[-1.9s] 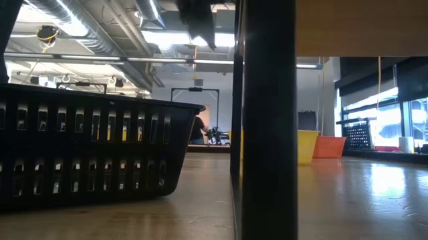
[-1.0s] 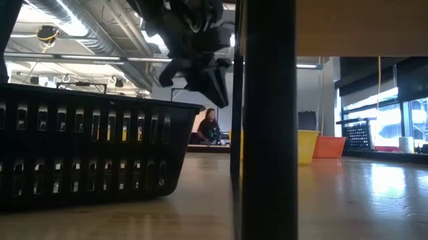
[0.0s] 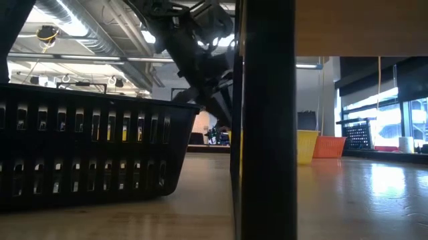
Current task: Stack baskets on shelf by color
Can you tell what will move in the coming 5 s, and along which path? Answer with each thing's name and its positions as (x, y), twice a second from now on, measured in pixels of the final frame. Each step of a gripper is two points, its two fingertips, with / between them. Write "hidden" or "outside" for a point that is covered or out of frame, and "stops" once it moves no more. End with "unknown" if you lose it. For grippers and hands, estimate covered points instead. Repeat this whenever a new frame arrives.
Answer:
yellow plastic basket: (276, 147) (276, 147) (276, 147) (295, 147) (304, 147) (306, 147) (306, 147) (306, 147) (306, 147) (307, 146) (309, 145)
robot's left gripper: (237, 124)/(233, 126) (241, 123)/(238, 125) (240, 123)/(237, 126) (241, 139)/(238, 142) (260, 117)/(257, 120) (260, 111)/(258, 113) (254, 75)/(254, 75) (244, 51)/(244, 50) stops
robot's right gripper: outside outside outside outside outside outside (360, 38)/(361, 40) (334, 80)/(336, 81) (321, 115)/(327, 118) (324, 129)/(331, 133) (324, 141)/(331, 144)

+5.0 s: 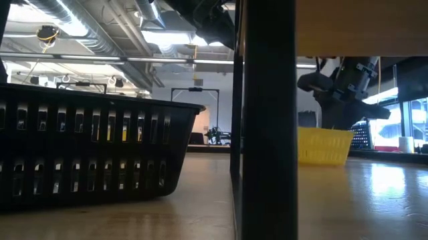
yellow plastic basket: (309, 145) (312, 145) (310, 141) (303, 108) (296, 60) (287, 41) hidden (271, 32) (263, 32) (257, 32) (255, 32)
robot's left gripper: (244, 50)/(244, 50) (244, 50)/(244, 50) (244, 51)/(244, 50) (241, 50)/(241, 49) (224, 37)/(224, 35) (221, 33)/(222, 30) (217, 30)/(218, 27) (224, 20)/(226, 17) (225, 4)/(227, 3) (217, 8)/(220, 8) (216, 10)/(219, 10)
robot's right gripper: (324, 141)/(331, 144) (312, 147)/(317, 149) (309, 145)/(310, 146) (291, 110)/(291, 110) (284, 58)/(284, 58) (281, 25)/(281, 25) (272, 0)/(272, 0) (265, 15)/(265, 15) (253, 28)/(253, 28) (245, 28)/(245, 28) (245, 27)/(245, 27)

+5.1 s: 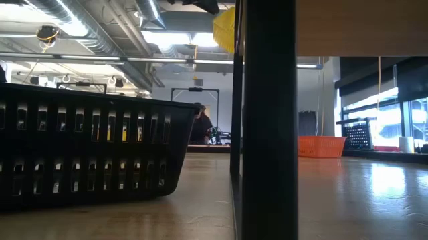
yellow plastic basket: (255, 32) (255, 32) (252, 32) (247, 30) (245, 29) (244, 28) (243, 26) hidden hidden hidden hidden
robot's left gripper: (216, 10)/(219, 10) (219, 11)/(221, 11) (217, 19)/(220, 19) (215, 23)/(217, 24) (216, 23)/(216, 23) (217, 23)/(217, 23) (220, 17)/(220, 17) outside outside outside outside
robot's right gripper: (245, 27)/(245, 27) (245, 27)/(245, 27) (245, 27)/(245, 27) (242, 21)/(242, 21) (241, 20)/(241, 20) (239, 17)/(242, 19) outside outside outside outside outside

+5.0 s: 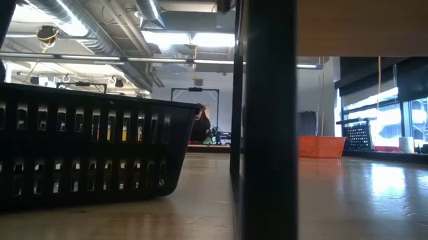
robot's left gripper: outside outside outside outside outside outside outside outside outside (147, 4)/outside outside

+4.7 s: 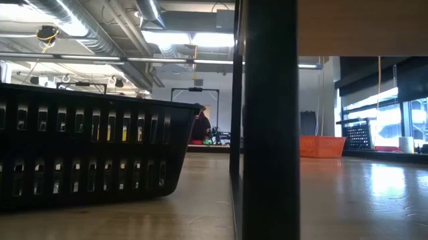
black plastic basket: (86, 147) (86, 147) (86, 147) (86, 147) (81, 119) (80, 117) (80, 132) (81, 141) (82, 147) stops
robot's left gripper: outside (109, 1)/outside (83, 58)/(86, 51) (73, 101)/(75, 95) (76, 107)/(76, 100) (76, 138)/(74, 133) (78, 131)/(76, 125) (96, 108)/(96, 102) (86, 100)/(88, 95) (85, 119)/(87, 115) (89, 128)/(90, 125)

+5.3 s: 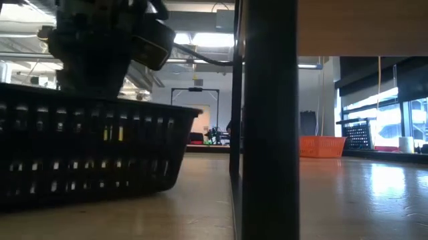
black plastic basket: (85, 148) (88, 148) (90, 149) (90, 149) (93, 100) (131, 61) (181, 35) (187, 32) (191, 31) (193, 30) (195, 30)
robot's left gripper: (98, 136)/(99, 132) (99, 133)/(101, 128) (100, 132)/(102, 127) (100, 138)/(101, 136) (106, 96)/(106, 96) (141, 46)/(141, 46) (182, 18)/(182, 18) (186, 16)/(186, 16) (187, 15)/(187, 15) (189, 12)/(189, 12) (190, 17)/(192, 17)
robot's right gripper: outside outside outside outside outside outside outside outside/(223, 2) (213, 17)/(216, 18) (209, 26)/(211, 26) (210, 26)/(210, 26)

